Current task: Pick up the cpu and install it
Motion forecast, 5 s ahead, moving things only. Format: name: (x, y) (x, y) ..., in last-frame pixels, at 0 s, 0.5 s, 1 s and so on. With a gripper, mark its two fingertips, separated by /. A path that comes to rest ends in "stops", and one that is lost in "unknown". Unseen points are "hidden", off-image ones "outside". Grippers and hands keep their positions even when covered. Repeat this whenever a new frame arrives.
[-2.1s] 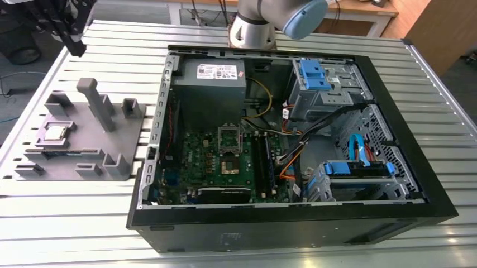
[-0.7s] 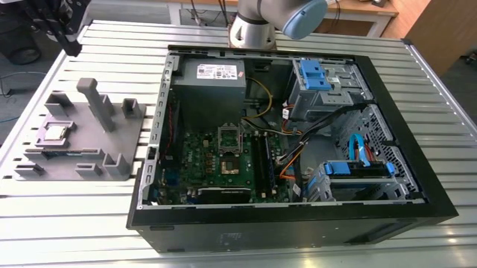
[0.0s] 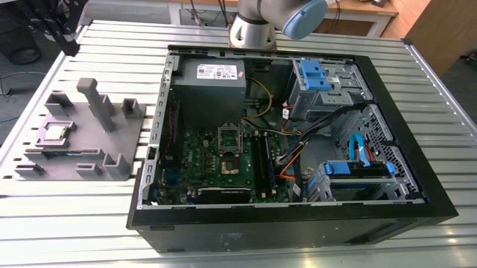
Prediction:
gripper: (75, 69)/(75, 69) (74, 69)/(73, 69) (72, 69)/(72, 69) (71, 69)/(70, 69) (69, 69)/(69, 69) (68, 69)/(67, 69) (66, 69)/(66, 69) (65, 69)/(64, 69) (63, 69)/(63, 69) stops

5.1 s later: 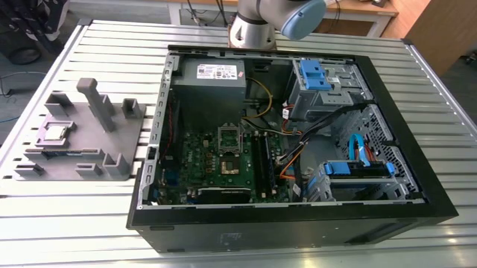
gripper: (60, 69)/(60, 69) (59, 69)/(58, 69) (57, 69)/(57, 69) (56, 69)/(55, 69) (54, 69)/(54, 69) (52, 69)/(52, 69) (51, 69)/(51, 69) (49, 69)/(49, 69) (48, 69)/(48, 69) stops

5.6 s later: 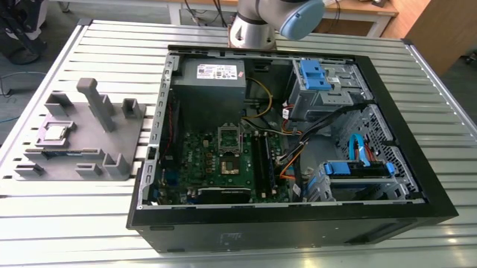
gripper: (43, 69)/(43, 69) (42, 69)/(41, 69) (40, 69)/(40, 69) (38, 69)/(38, 69) (37, 69)/(36, 69) (35, 69)/(35, 69) (34, 69)/(33, 69) (32, 69)/(32, 69) (31, 69)/(30, 70) stops

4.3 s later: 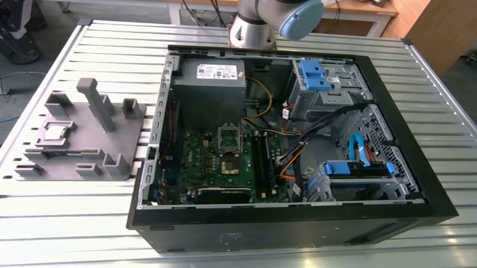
gripper: (30, 69)/(29, 70) (28, 70)/(28, 70) (27, 70)/(26, 70) (25, 70)/(25, 70) (24, 70)/(23, 70) (22, 70)/(22, 70) (21, 70)/(20, 70) (19, 70)/(19, 70) stops

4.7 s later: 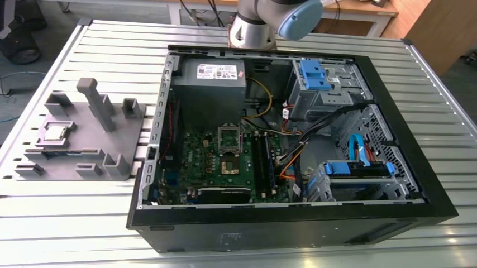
gripper: (16, 70)/(16, 70) (17, 72)/(16, 72) (17, 74)/(16, 74) (17, 75)/(17, 75) (18, 76)/(18, 76) (18, 76)/(18, 76) (18, 76)/(18, 76) (19, 79)/(19, 79) (21, 81)/(20, 81) (22, 84)/(22, 84) (25, 87)/(24, 87)

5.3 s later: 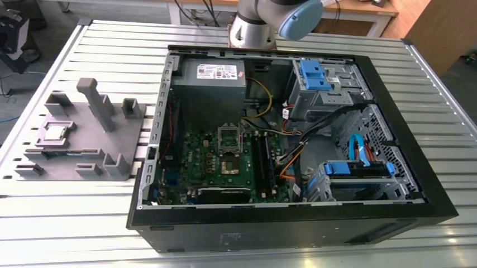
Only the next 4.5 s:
gripper: (26, 88)/(25, 88) (28, 91)/(28, 91) (31, 95)/(31, 95) (34, 99)/(34, 99) (36, 102)/(36, 102) (36, 102)/(36, 102) (36, 102)/(36, 102) (36, 102)/(35, 102) (33, 103)/(32, 103) (31, 104)/(31, 104)

